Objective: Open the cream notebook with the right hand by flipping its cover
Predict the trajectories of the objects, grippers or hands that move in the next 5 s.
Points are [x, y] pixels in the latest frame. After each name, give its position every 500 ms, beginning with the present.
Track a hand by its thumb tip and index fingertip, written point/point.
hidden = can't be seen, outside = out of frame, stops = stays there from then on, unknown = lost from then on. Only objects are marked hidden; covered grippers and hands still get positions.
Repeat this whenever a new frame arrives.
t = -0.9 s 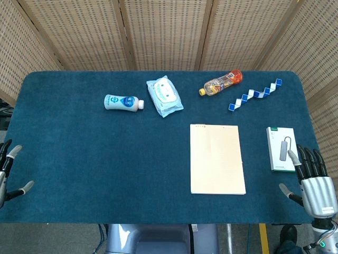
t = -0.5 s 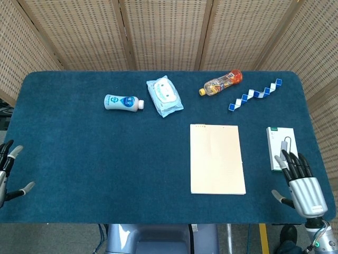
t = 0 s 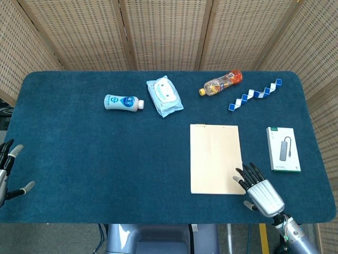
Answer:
cream notebook: [217, 159] [217, 159] [217, 159] [217, 159] [217, 159] [215, 156] [210, 150] [207, 144] [205, 143] [205, 146] [207, 165]
right robot hand: [245, 202]/[234, 177] [240, 198]/[231, 180] [237, 195]/[229, 180] [237, 195]/[229, 181] [236, 196]/[228, 182] [234, 192]/[226, 178] [231, 182]/[222, 164] [224, 172]/[216, 156] [219, 168]/[214, 156] [217, 168]/[214, 157] [221, 186]/[217, 176]

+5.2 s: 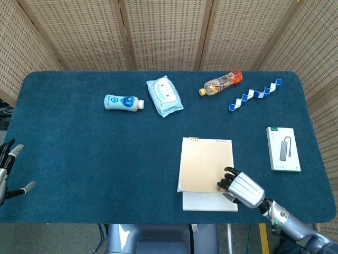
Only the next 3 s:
cream notebook: [208, 174] [212, 201] [209, 199] [198, 174] [195, 161] [196, 155] [196, 155]
left robot hand: [35, 182]/[23, 145] [36, 183]/[25, 146] [36, 182]/[25, 145] [35, 178]/[24, 141] [37, 176]/[27, 139] stops
right robot hand: [223, 194]/[218, 185] [232, 220]/[226, 211] [226, 185]/[223, 174] [222, 143]/[224, 129] [224, 119]/[227, 106] [233, 113]/[239, 96] [237, 121]/[247, 89]

